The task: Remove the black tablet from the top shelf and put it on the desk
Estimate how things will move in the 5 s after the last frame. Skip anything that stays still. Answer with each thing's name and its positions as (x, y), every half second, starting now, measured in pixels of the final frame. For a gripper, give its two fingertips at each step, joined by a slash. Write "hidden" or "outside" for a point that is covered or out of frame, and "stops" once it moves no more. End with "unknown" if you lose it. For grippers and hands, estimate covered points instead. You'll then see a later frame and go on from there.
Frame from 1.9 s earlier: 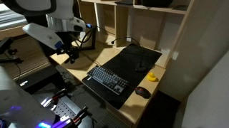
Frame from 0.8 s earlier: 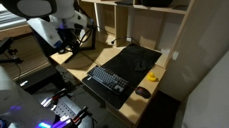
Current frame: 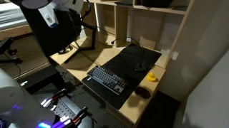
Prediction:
gripper: (76, 26)/(68, 14) (82, 23)/(77, 11) (91, 14)/outside (93, 15)/(93, 1) (105, 8)/outside (108, 10)/outside (121, 8)/outside (123, 8)/outside (125, 7)/outside (127, 7)/outside (128, 8)/outside

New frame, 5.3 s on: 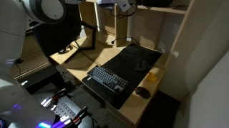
gripper: (128, 8)/outside (127, 7)/outside (126, 5)/outside (126, 8)/outside (126, 6)/outside (126, 5)/outside (126, 6)/outside (127, 5)/(127, 2) (126, 5)/(127, 3) (127, 8)/(127, 3) (126, 5)/outside

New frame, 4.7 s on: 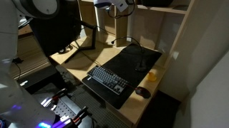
gripper: (127, 7)/(127, 2) (126, 4)/outside (126, 7)/(127, 1) (126, 5)/(127, 3) (126, 4)/(127, 1) outside outside (123, 2)/outside (122, 6)/outside (123, 8)/outside (127, 8)/outside

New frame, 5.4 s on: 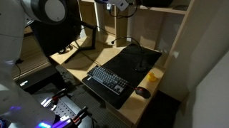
black tablet: (125, 2) (125, 2) (125, 1) hidden hidden hidden hidden (103, 3) (101, 11) (101, 21) (102, 29)
gripper: (128, 5)/outside (127, 6)/(127, 3) (127, 5)/(127, 2) outside outside outside outside outside (101, 8)/(101, 5) (95, 17)/(95, 14) (95, 16)/(95, 12)

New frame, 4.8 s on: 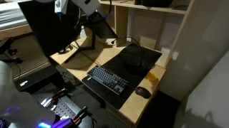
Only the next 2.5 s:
black tablet: (101, 27) (102, 32) (98, 39) (105, 34) (106, 37) (108, 48)
gripper: (95, 16)/(95, 13) (93, 21)/(93, 18) (90, 26)/(91, 23) (96, 19)/(96, 16) (96, 23)/(97, 20) (102, 38)/(103, 36)

